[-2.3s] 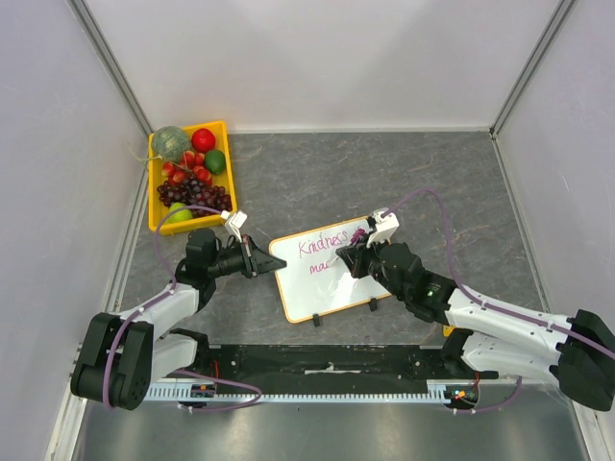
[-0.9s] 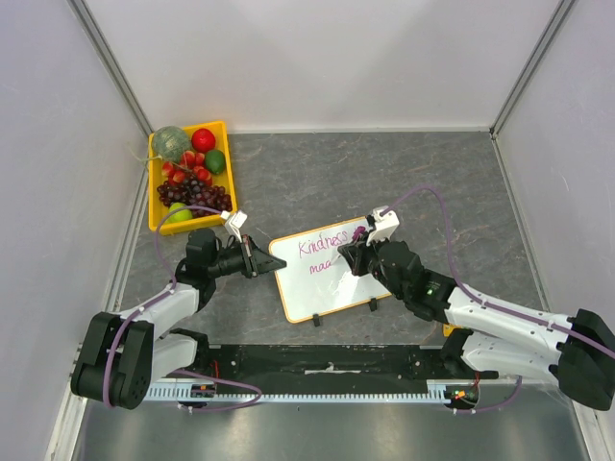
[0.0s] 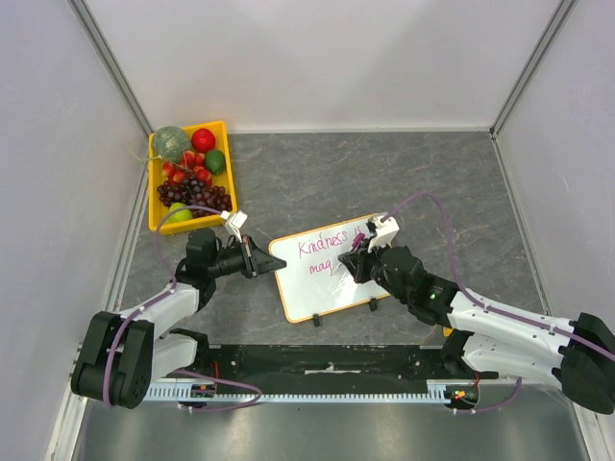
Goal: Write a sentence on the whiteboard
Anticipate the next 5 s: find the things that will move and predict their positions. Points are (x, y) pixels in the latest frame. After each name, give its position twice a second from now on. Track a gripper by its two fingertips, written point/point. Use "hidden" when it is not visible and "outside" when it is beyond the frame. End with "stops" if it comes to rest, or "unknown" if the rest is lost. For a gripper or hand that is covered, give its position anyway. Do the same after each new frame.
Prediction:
white marker with magenta cap: (347, 255) (344, 255) (343, 248) (348, 239) (349, 239) (350, 239) (351, 241) (353, 243) (354, 239) stops
robot's right gripper: (343, 255)/(343, 255) (340, 256)/(341, 256) (337, 247)/(337, 247) (345, 237)/(345, 237) (345, 238)/(345, 238) (346, 240)/(346, 240) (346, 242)/(347, 242) (348, 245)/(348, 245) (348, 241)/(348, 241) (347, 237)/(347, 237) (347, 236)/(347, 236)

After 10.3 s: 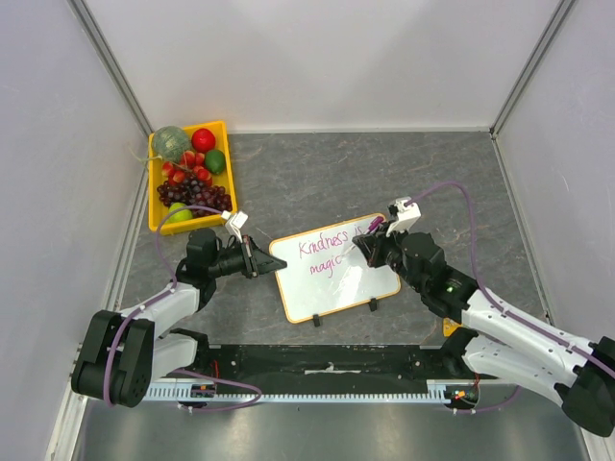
white marker with magenta cap: (363, 236) (365, 237) (364, 239) (363, 239) (364, 239) (368, 237) (370, 240) (376, 249) (386, 247) (386, 297) (398, 313)
robot's left gripper: (284, 264)/(284, 264) (284, 264)/(284, 264) (285, 264)/(285, 264) (285, 264)/(285, 264) (285, 264)/(285, 264) (285, 264)/(285, 264) (276, 267)/(285, 266) (264, 261)/(279, 261) (254, 228)/(273, 229) stops
robot's right gripper: (358, 237)/(358, 237) (360, 238)/(361, 237) (360, 239)/(360, 239) (359, 239)/(359, 238) (359, 238)/(359, 238) (363, 236)/(364, 236) (364, 240)/(364, 240) (368, 248)/(368, 248) (382, 241)/(382, 241) (380, 296)/(381, 296) (382, 312)/(391, 314)

